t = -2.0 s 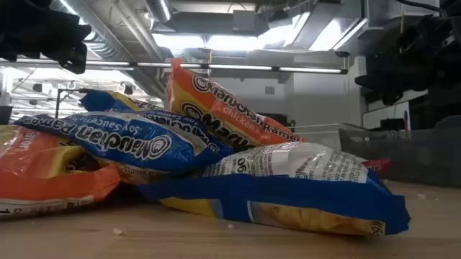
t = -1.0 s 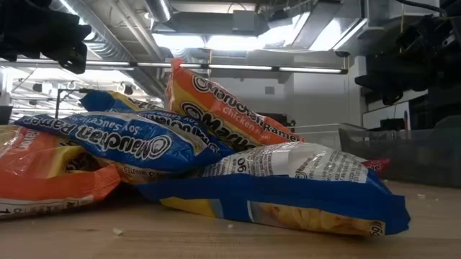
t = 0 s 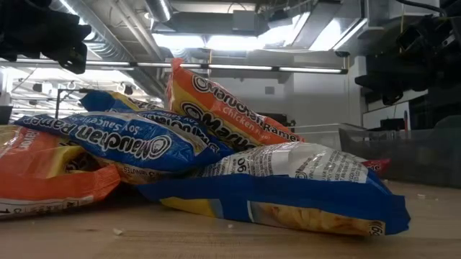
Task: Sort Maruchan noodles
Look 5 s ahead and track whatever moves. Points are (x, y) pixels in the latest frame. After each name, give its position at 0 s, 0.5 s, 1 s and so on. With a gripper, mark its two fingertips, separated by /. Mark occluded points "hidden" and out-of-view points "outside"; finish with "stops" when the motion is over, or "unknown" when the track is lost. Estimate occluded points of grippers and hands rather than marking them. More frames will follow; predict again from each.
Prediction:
robot's left gripper: (90, 30)/(80, 22) (90, 30)/(80, 22) (91, 19)/(81, 11) outside outside outside outside outside (128, 69)/(137, 55) (80, 97)/(90, 87) (39, 133)/(55, 125)
robot's right gripper: (371, 66)/(361, 78) (371, 66)/(361, 78) (371, 65)/(361, 77) (370, 53)/(360, 68) (370, 27)/(360, 47) (371, 14)/(361, 33) (377, 35)/(376, 43) (361, 52)/(360, 56) (357, 60)/(356, 64) (356, 64)/(355, 68) (357, 67)/(355, 75)

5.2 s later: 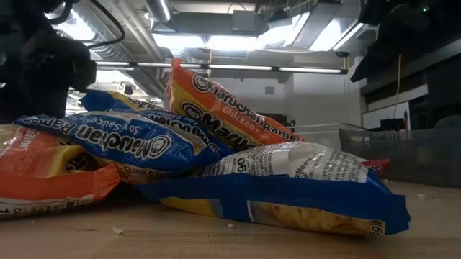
orange chicken ramen packet: hidden hidden hidden hidden hidden (290, 1) hidden hidden (443, 10) (453, 33) (454, 35)
robot's left gripper: (39, 149)/(59, 136) (38, 178)/(65, 157) (55, 167)/(58, 165) (114, 91)/(116, 89) (188, 2)/outside outside outside outside outside outside outside
robot's right gripper: (358, 70)/(354, 80) (357, 86)/(352, 93) (355, 90)/(351, 95) (347, 83)/(344, 90) (334, 81)/(340, 80) (343, 63)/(356, 60) (371, 34)/(389, 42) (374, 43)/(392, 51) (374, 45)/(392, 54) (372, 43)/(387, 56) (374, 47)/(387, 60)

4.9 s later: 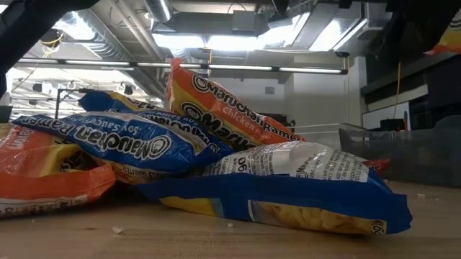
orange chicken ramen packet: hidden hidden hidden hidden hidden hidden hidden hidden hidden (257, 32) (277, 1)
robot's left gripper: outside outside (261, 43)/(262, 33) (199, 72)/(203, 64) (179, 127)/(186, 120) (173, 146)/(182, 135) (173, 149)/(180, 138) (180, 142)/(180, 141) (209, 84)/(209, 83) outside outside
robot's right gripper: (373, 45)/(386, 59) (377, 51)/(389, 63) (382, 58)/(395, 69) stops

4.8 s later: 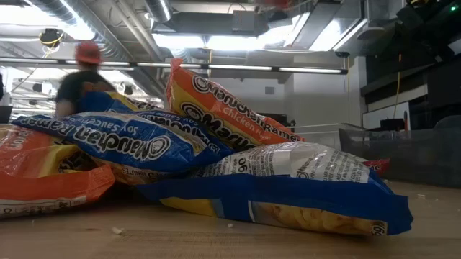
robot's left gripper: outside outside outside outside outside outside outside outside outside outside (226, 46)/(219, 41)

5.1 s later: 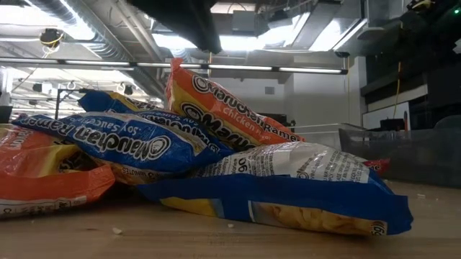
orange chicken ramen packet: (225, 121) (225, 121) (227, 121) (236, 121) (242, 119) (308, 51) (364, 2) hidden hidden hidden hidden
robot's left gripper: (219, 53)/(208, 50) (187, 39)/(152, 30) (209, 76)/(163, 83) (234, 97)/(202, 109) (236, 100)/(233, 101) (287, 24)/(287, 24) outside outside outside outside outside

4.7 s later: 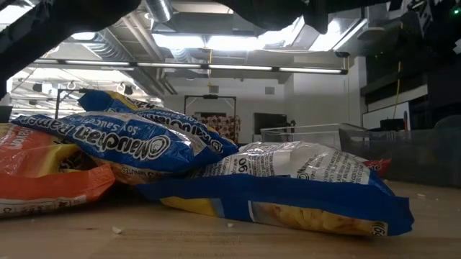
orange chicken ramen packet: (45, 171) (45, 171) (45, 171) (45, 171) (45, 171) (45, 171) (45, 171) (45, 171) (50, 175) (68, 141) (88, 97)
blue soy sauce ramen packet: (119, 145) (119, 145) (119, 145) (119, 145) (119, 145) (119, 145) (119, 145) (119, 145) (127, 143) (163, 125) (205, 102)
blue soy sauce ramen packet: (159, 128) (159, 128) (159, 128) (159, 128) (159, 128) (159, 128) (159, 128) (159, 128) (162, 129) (188, 123) (220, 115)
blue ramen packet with white label: (284, 189) (284, 189) (284, 189) (284, 189) (284, 189) (284, 189) (284, 189) (284, 189) (290, 190) (297, 190) (304, 190)
robot's left gripper: outside outside outside outside outside (73, 39)/(71, 32) (49, 143)/(50, 134) (48, 153)/(50, 138) (26, 183)/(28, 159) (16, 186)/(17, 183) (125, 32)/(126, 28)

